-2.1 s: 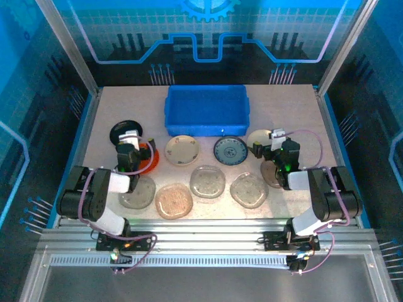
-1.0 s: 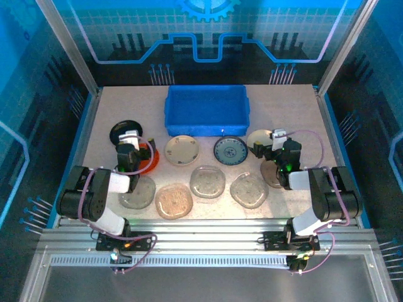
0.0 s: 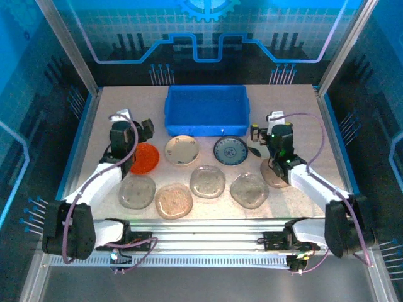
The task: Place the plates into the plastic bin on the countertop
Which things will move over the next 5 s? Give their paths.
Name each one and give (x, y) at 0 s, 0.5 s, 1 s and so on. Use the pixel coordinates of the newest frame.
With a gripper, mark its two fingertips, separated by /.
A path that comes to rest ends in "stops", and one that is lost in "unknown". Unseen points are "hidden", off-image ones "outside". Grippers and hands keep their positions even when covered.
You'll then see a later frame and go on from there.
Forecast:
black round plate: (126, 133) (126, 133) (126, 133) (126, 133) (126, 133) (126, 133) (127, 130) (130, 124) (133, 112) (170, 106) (200, 112)
robot's left gripper: (124, 127)/(146, 121) (126, 126)/(145, 116) (106, 145)/(114, 133) (111, 147)/(115, 139) (114, 147)/(117, 140) (114, 146)/(116, 141) (117, 139)/(117, 139) (121, 136)/(121, 136) (117, 124)/(117, 124) (157, 105)/(157, 105) (188, 116)/(188, 116)
robot's right gripper: (257, 125)/(280, 124) (230, 145)/(252, 142) (221, 150)/(239, 149) (218, 149)/(234, 148) (217, 149)/(233, 148) (216, 151)/(232, 150) (214, 150)/(229, 149) (212, 147)/(227, 146) (207, 140)/(222, 139) (201, 125)/(217, 121) (217, 111)/(223, 112)

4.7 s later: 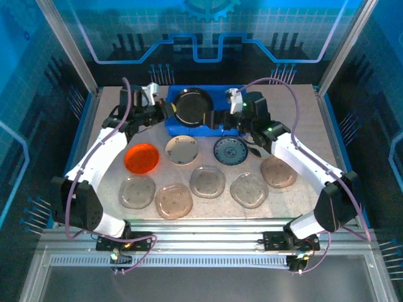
black round plate: (193, 108) (205, 115) (201, 109) (197, 103) (189, 112) (186, 114) stops
robot's left gripper: (174, 109)/(174, 109) (188, 115)/(188, 115) (165, 117)/(182, 109) (149, 120)/(167, 111) (149, 136)/(167, 127) (151, 138)/(168, 130) (150, 138)/(168, 130) (155, 136)/(174, 130) (196, 142)/(215, 143) (215, 148)/(232, 149) (218, 149)/(234, 150)
robot's right gripper: (205, 117)/(220, 114) (222, 112)/(222, 112) (216, 106)/(216, 107) (212, 101)/(212, 102) (200, 111)/(200, 111) (198, 111)/(199, 112) (196, 111)/(206, 115) (208, 93)/(220, 96) (265, 128)/(277, 133) (290, 169)/(298, 177) (288, 177)/(294, 185)

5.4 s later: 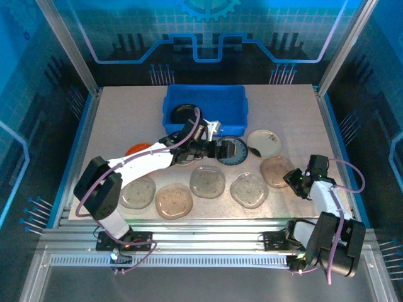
translucent pink square plate: (278, 172) (281, 170) (285, 169) (277, 165) (254, 157) (231, 149) (224, 136) (220, 122) (218, 110) (221, 106) (223, 111)
robot's left gripper: (218, 150)/(234, 151) (219, 152)/(235, 152) (220, 150)/(236, 150) (218, 145)/(234, 146) (201, 132)/(216, 131) (201, 139)/(213, 138) (205, 141)/(205, 141) (200, 131)/(201, 131) (205, 104)/(206, 104) (208, 109)/(208, 108) (210, 113)/(211, 113)
robot's right gripper: (287, 179)/(292, 186) (287, 180)/(290, 185) (290, 180)/(291, 180) (306, 171)/(306, 172) (279, 154)/(280, 154) (248, 147)/(248, 147) (234, 142)/(235, 142) (248, 135)/(257, 138) (256, 143)/(265, 147) stops

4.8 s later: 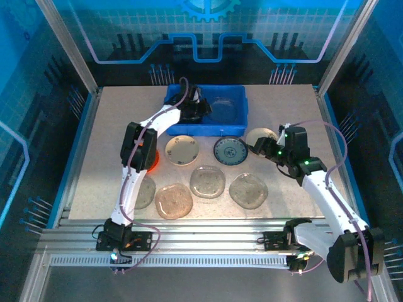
robot's left gripper: (209, 112)/(210, 112) (213, 113)/(216, 112) (210, 116)/(219, 111) (206, 112)/(223, 106) (200, 93)/(220, 89) (193, 128)/(212, 126) (196, 149)/(212, 147) (201, 150)/(216, 148) stops
robot's right gripper: (257, 144)/(266, 149) (256, 145)/(265, 150) (256, 145)/(265, 151) (259, 147)/(268, 152) (261, 149)/(273, 153) (265, 153)/(276, 157) (272, 154)/(279, 160) (271, 153)/(276, 158) (270, 152)/(274, 157) (270, 152)/(272, 155) (275, 152)/(275, 152)

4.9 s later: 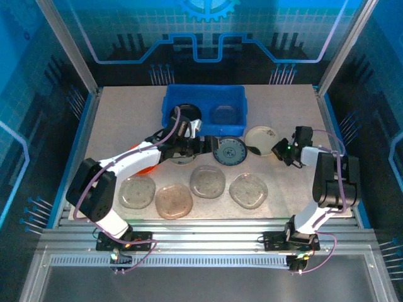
cream plate with dark motif: (262, 141) (248, 139) (234, 138) (220, 136) (217, 134) (210, 107) (198, 101) (192, 104) (188, 108) (186, 113) (186, 114)
robot's left gripper: (204, 150)/(218, 146) (204, 144)/(218, 139) (202, 140)/(214, 135) (207, 136)/(207, 136) (204, 136)/(206, 135) (181, 136)/(194, 128) (178, 135)/(191, 127) (177, 133)/(190, 126) (176, 138)/(189, 131) (176, 142)/(189, 135) (176, 142)/(190, 136)
robot's right gripper: (273, 151)/(274, 151) (282, 142)/(282, 142) (246, 138)/(246, 139) (237, 140)/(237, 140) (232, 136)/(233, 137) (226, 108)/(226, 108) (210, 101)/(210, 101) (204, 107)/(204, 107) (199, 111)/(199, 111) (195, 113)/(201, 116) (196, 102)/(204, 106)

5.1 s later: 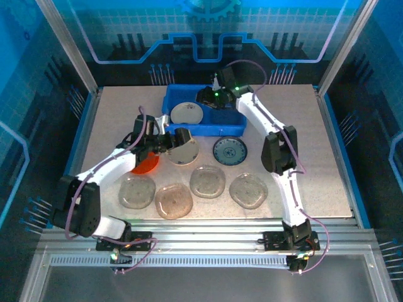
translucent grey square plate: (249, 191) (249, 191) (249, 191) (249, 191) (249, 191) (249, 191) (249, 191) (253, 185) (252, 174) (246, 168) (241, 162)
robot's left gripper: (176, 142)/(190, 136) (193, 147)/(207, 146) (221, 165)/(232, 168) (235, 171)/(245, 177) (231, 174)/(241, 180) (233, 175)/(243, 180) (237, 176)/(243, 180) (244, 177)/(244, 177) (238, 156)/(238, 156) (226, 151)/(226, 151) (227, 150)/(228, 150)
robot's right gripper: (197, 101)/(205, 104) (222, 135)/(231, 137) (264, 156)/(272, 160) (263, 162)/(270, 167) (263, 163)/(270, 168) (263, 164)/(269, 170) (263, 165)/(270, 171) (270, 158)/(276, 164) (276, 153)/(284, 159) (266, 155)/(272, 159) (254, 159)/(258, 161)

